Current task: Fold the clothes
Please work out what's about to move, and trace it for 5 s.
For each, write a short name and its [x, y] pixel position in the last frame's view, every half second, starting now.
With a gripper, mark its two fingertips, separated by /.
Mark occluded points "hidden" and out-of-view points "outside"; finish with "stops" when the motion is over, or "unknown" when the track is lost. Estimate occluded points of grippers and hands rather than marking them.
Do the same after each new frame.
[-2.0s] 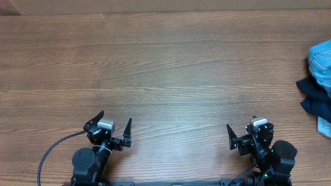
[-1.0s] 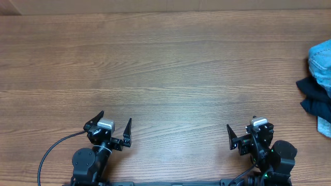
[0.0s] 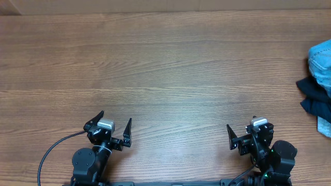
robot's left gripper: [104, 112]/[130, 118] [104, 112]/[130, 118] [104, 112]/[130, 118] [104, 112]/[130, 118] [104, 112]/[130, 118] [104, 112]/[130, 118] [107, 112]/[133, 119] [100, 111]/[128, 118] [91, 84]/[122, 86] [97, 73]/[127, 75] [96, 75]/[126, 76]
robot's right gripper: [226, 127]/[251, 118] [226, 127]/[251, 118] [226, 127]/[251, 118] [226, 127]/[251, 118] [226, 127]/[251, 118] [217, 130]/[239, 115] [211, 136]/[229, 116] [219, 123]/[241, 112] [233, 104]/[255, 106] [243, 75]/[268, 83] outside

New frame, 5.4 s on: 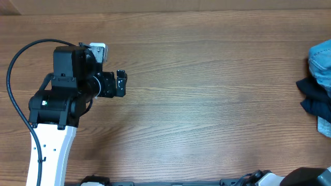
dark blue shirt: hidden hidden hidden hidden [277, 56] [242, 39] [189, 59] [199, 60] [202, 60] [199, 62] [195, 63]
light blue denim jeans: [322, 65] [322, 65] [322, 65] [321, 69] [319, 79] hidden [313, 69] hidden hidden hidden [313, 69]
robot's right gripper: outside outside outside outside [296, 24]/[296, 24] outside outside outside outside [170, 9]/[172, 9] [148, 31]/[164, 32]

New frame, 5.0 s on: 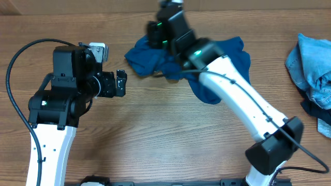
dark blue shirt: [195, 63] [195, 63] [195, 63] [195, 63] [153, 53] [157, 61] [159, 63] [159, 63] [159, 63] [159, 63] [155, 61]
robot's left gripper: [96, 75]/[126, 76] [96, 75]/[126, 76] [96, 75]/[126, 76] [96, 75]/[126, 76] [96, 75]/[126, 76] [96, 75]/[126, 76] [96, 75]/[126, 76] [108, 78]/[136, 79] [142, 74]/[164, 74] [147, 70]/[167, 70] [152, 75]/[153, 75]
robot's right gripper: [148, 31]/[164, 32] [183, 51]/[201, 52] [164, 76]/[179, 73] [166, 68]/[166, 68] [126, 17]/[126, 17] [119, 27]/[135, 29] [156, 49]/[176, 51] [163, 58]/[185, 58] [214, 34]/[236, 44] [220, 32]/[246, 39] [221, 37]/[247, 43]

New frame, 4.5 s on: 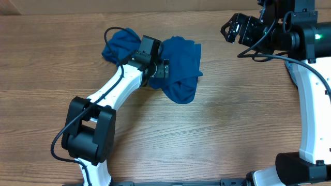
dark blue shirt: [159, 63] [154, 61] [148, 60] [124, 71] [119, 73] [119, 73] [119, 73] [119, 73] [119, 73] [120, 73] [123, 70]
robot's left gripper: [148, 69]/[166, 69] [150, 75]/[151, 75] [89, 46]/[91, 45] [49, 60]/[57, 57] [89, 54]/[104, 48] [151, 63]/[161, 58] [147, 64]/[158, 60] [136, 57]/[151, 52] [141, 64]/[148, 62] [130, 65]/[130, 65] [85, 20]/[85, 20]
robot's right gripper: [220, 32]/[246, 40] [221, 37]/[247, 43] [222, 40]/[249, 45] [224, 43]/[253, 49] [224, 40]/[252, 46] [224, 44]/[252, 50] stops

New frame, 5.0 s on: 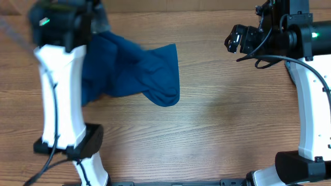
dark blue shirt: [123, 70] [117, 68] [106, 67] [97, 73] [89, 79] [80, 85] [121, 75] [163, 64] [188, 58] [189, 60] [190, 63]
robot's left gripper: [88, 21]/[88, 21] [64, 19]/[64, 19] [27, 17]/[27, 17] [4, 12]/[4, 11] [11, 6]/[12, 6] [13, 7]/[13, 6] outside outside [92, 16]/[105, 15] [128, 25]/[143, 25] [156, 30]/[171, 30]
robot's right gripper: [224, 45]/[252, 51] [204, 65]/[226, 68] [166, 80]/[185, 74] [150, 87]/[166, 76] [122, 139]/[127, 116] [126, 109]/[126, 109] [175, 28]/[175, 27] [210, 16]/[210, 16] [200, 69]/[200, 69] [208, 55]/[211, 53] [201, 66]/[220, 60]

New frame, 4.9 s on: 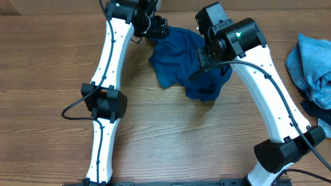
dark blue shirt: [190, 63] [190, 63] [190, 63] [186, 62] [165, 61] [144, 60] [136, 60] [133, 57] [132, 55] [139, 35] [142, 40]
robot's left gripper: [153, 32]/[169, 32] [164, 39]/[180, 39] [165, 42]/[178, 43] [168, 47]/[168, 48] [144, 29]/[144, 29] [84, 6]/[84, 6] [72, 6]/[72, 6] [70, 3]/[70, 3] [67, 1]/[67, 1] outside outside
robot's right gripper: [202, 65]/[221, 59] [198, 67]/[217, 61] [198, 68]/[216, 62] [197, 69]/[214, 64] [197, 69]/[215, 64] [197, 72]/[216, 66] [183, 83]/[206, 79] [170, 95]/[191, 88] [185, 90]/[189, 88] [213, 13]/[213, 13] [229, 14]/[232, 14]

